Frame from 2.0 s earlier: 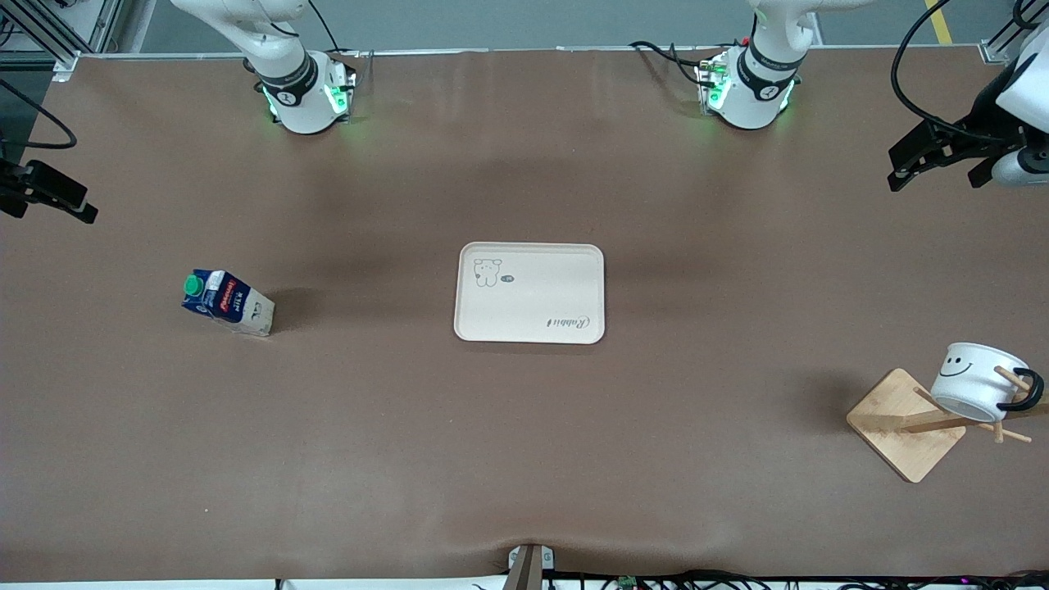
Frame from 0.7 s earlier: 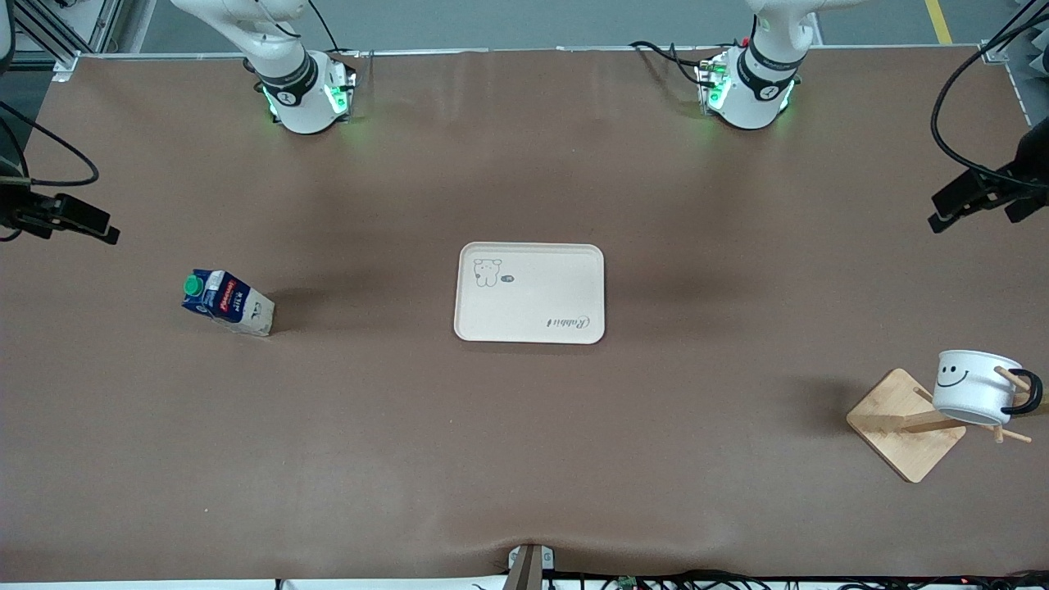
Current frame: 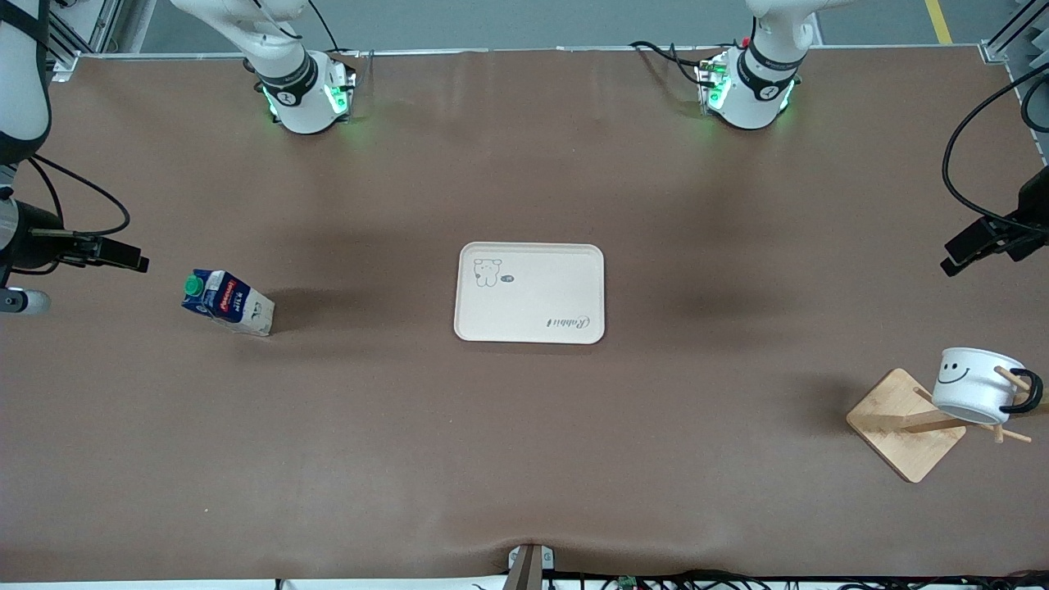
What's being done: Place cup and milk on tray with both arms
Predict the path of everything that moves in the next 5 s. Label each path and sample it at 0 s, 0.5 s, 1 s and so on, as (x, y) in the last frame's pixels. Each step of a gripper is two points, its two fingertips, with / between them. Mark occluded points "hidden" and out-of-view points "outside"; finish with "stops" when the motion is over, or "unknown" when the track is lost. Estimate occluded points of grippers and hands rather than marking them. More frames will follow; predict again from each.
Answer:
blue and white milk carton: (230, 303) (230, 303) (230, 303) (230, 303) (230, 303) (227, 304) (218, 307) (209, 311) (213, 310) (220, 309) (243, 306)
robot's left gripper: (948, 271)/(1008, 258) (936, 310)/(992, 298) (936, 336)/(987, 322) (941, 340)/(992, 326) (929, 343)/(979, 332) (932, 361)/(982, 352) (925, 374)/(962, 368) (921, 375)/(940, 374) (926, 375)/(942, 374) (937, 374)/(944, 374) (936, 376)/(941, 376)
robot's right gripper: (87, 261)/(144, 266) (126, 287)/(178, 291) (159, 298)/(207, 303) (176, 291)/(222, 296) (194, 283)/(225, 286) (195, 283)/(222, 287) (183, 285)/(211, 288) (171, 287)/(201, 289) (168, 293)/(199, 294) (174, 286)/(206, 286) (207, 284)/(239, 284)

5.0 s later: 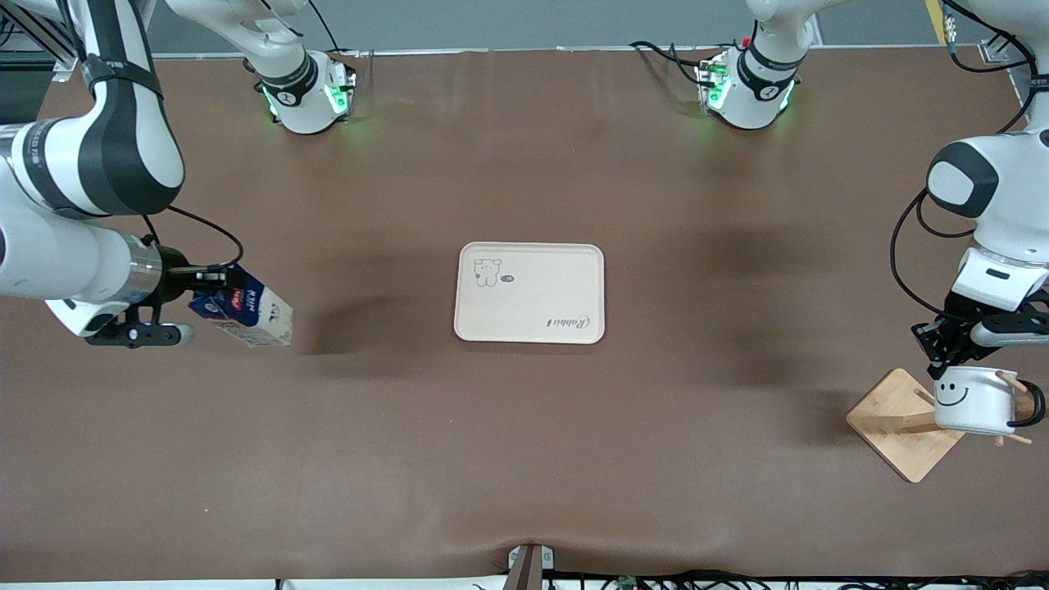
blue and white milk carton: (243, 306) (280, 305) (306, 304) (327, 299) (380, 292) (423, 291) (437, 288) (449, 283) (460, 280) (470, 277) (477, 275)
white smiley mug: (980, 400) (971, 392) (918, 371) (807, 334) (702, 295) (601, 253) (572, 243) (568, 244) (571, 249) (573, 254) (575, 257)
robot's left gripper: (936, 376)/(941, 376) (930, 368)/(935, 368) (886, 347)/(891, 347) (768, 311)/(772, 310) (671, 273)/(675, 272) (565, 228)/(569, 226) (548, 230)/(551, 228) (547, 250)/(550, 247) (555, 265)/(557, 262) (545, 278)/(561, 256) (556, 302)/(585, 267)
robot's right gripper: (206, 284)/(238, 284) (244, 282)/(275, 282) (269, 281)/(299, 282) (294, 275)/(325, 276) (354, 258)/(385, 261) (406, 261)/(436, 264) (412, 262)/(441, 265) (432, 256)/(460, 259) (451, 253)/(479, 256) (455, 250)/(497, 252) (457, 252)/(504, 255)

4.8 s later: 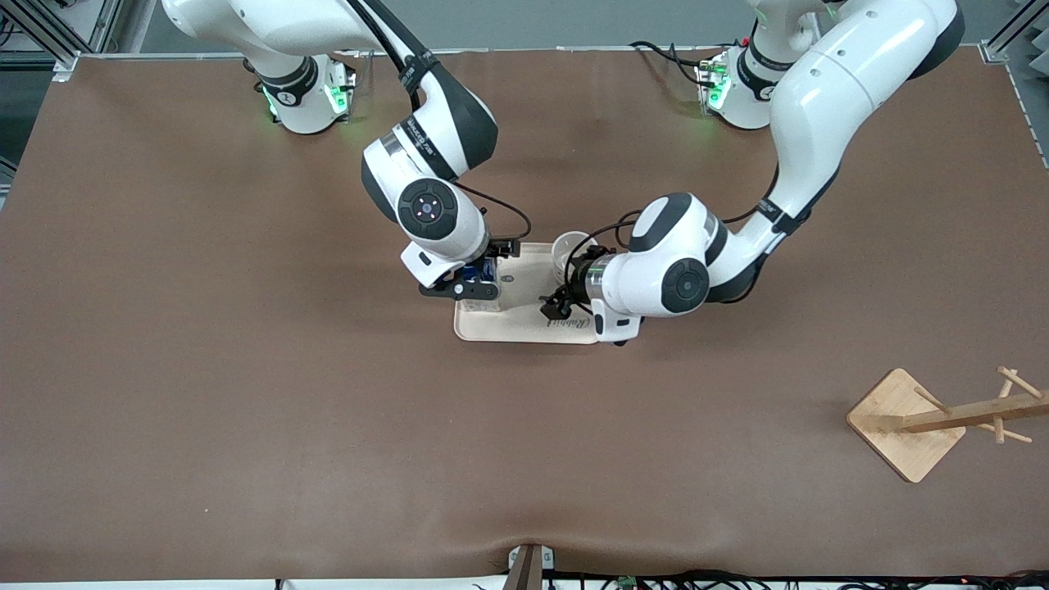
robot's left gripper: (545, 297)/(572, 262) (593, 312)/(628, 278) (696, 329)/(739, 302) (788, 312)/(847, 296) (848, 302)/(916, 295) (878, 246)/(953, 242) (874, 202)/(947, 199) (872, 198)/(944, 195) stops
robot's right gripper: (457, 250)/(504, 252) (457, 256)/(505, 260) (426, 264)/(475, 275) (380, 262)/(434, 279) (258, 257)/(318, 270) (140, 237)/(201, 241) (99, 220)/(160, 220) (76, 217)/(137, 218) (39, 198)/(105, 199) (24, 198)/(94, 196) (17, 198)/(88, 196)

